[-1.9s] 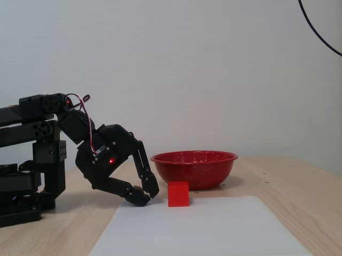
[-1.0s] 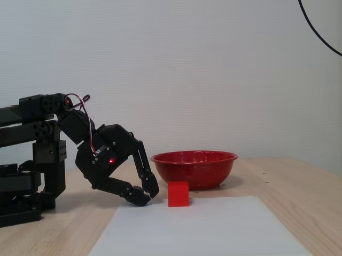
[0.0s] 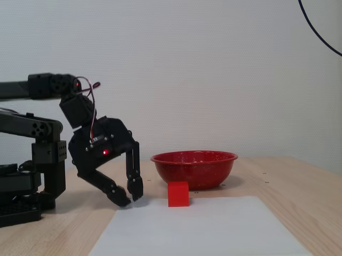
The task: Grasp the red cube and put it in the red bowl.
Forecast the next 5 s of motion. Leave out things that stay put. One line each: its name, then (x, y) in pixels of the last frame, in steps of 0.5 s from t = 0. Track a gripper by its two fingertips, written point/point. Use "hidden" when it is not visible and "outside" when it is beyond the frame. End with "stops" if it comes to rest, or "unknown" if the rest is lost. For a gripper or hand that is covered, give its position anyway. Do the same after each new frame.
black robot gripper: (128, 204)/(135, 201) (131, 182)/(139, 178) (140, 167)/(153, 163) (151, 161)/(171, 155) (142, 169)/(185, 162) (141, 175)/(199, 169) (144, 182)/(203, 179) (145, 190)/(205, 189) (146, 195)/(205, 195) (147, 198)/(205, 199) (148, 201)/(204, 202)

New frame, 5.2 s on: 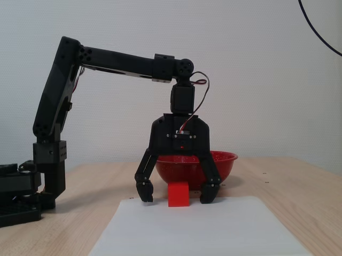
red cube: (178, 194) (184, 189) (190, 183) (197, 149) (195, 128) (188, 128) (193, 151) hidden hidden hidden hidden
black robot gripper: (149, 202)/(204, 203) (162, 196)/(204, 196) (174, 191)/(205, 190) (183, 158)/(212, 154) (185, 139)/(209, 131) (180, 138)/(201, 130) (185, 161)/(205, 153) (181, 163)/(201, 157) (186, 150)/(195, 146) (188, 129)/(193, 126) (179, 130)/(185, 127)

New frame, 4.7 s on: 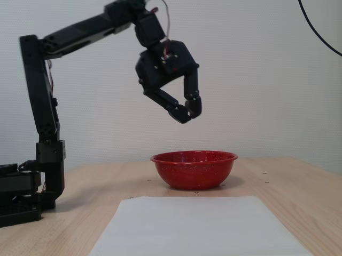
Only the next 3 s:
black robot gripper: (188, 121)/(192, 117) (174, 137)/(180, 133) (165, 154)/(171, 149) (162, 172)/(168, 167) (159, 190)/(165, 184) (152, 200)/(157, 194) (148, 202)/(153, 197)

